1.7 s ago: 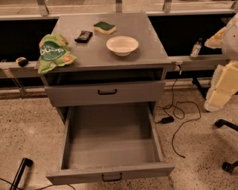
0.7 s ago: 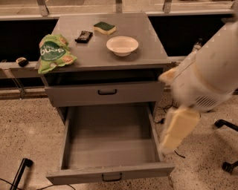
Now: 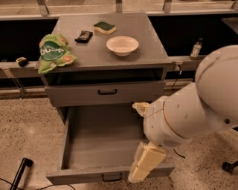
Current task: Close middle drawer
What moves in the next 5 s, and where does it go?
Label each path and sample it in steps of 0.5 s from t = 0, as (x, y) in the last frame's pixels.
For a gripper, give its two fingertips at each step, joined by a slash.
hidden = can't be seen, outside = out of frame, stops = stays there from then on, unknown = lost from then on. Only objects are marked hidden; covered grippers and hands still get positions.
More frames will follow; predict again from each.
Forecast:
robot gripper: (133, 106)/(131, 180) (132, 108)/(129, 171) (131, 111)/(127, 162) (130, 114)/(128, 165) (128, 124)/(128, 173) (126, 135)/(127, 182) (126, 139)/(128, 185) (121, 144)/(126, 185) (117, 150)/(123, 184) (118, 153)/(123, 180) (121, 150)/(124, 173)

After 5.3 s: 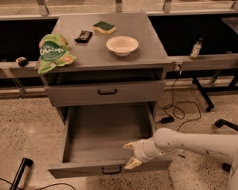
grey drawer with black handle: (110, 139) (110, 134) (110, 130) (109, 127) (109, 127) (109, 127) (109, 127) (109, 127) (109, 127) (109, 127) (109, 124)
robot gripper: (123, 147)/(125, 168) (123, 142)/(124, 160) (123, 136)/(124, 152) (123, 135)/(123, 150) (122, 141)/(123, 158) (123, 154)/(123, 160) (123, 158)/(122, 161) (124, 156)/(123, 159) (129, 154)/(129, 156) (133, 153)/(133, 155) (133, 148)/(133, 151)

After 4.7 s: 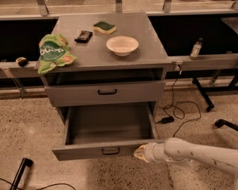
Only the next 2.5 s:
grey drawer with black handle: (109, 127) (109, 123) (109, 119) (109, 114) (109, 109) (108, 107)
robot gripper: (134, 153)/(134, 155) (133, 146)/(133, 148) (132, 140)/(132, 142) (131, 132)/(131, 134) (131, 123)/(131, 125) (131, 119)/(131, 121)

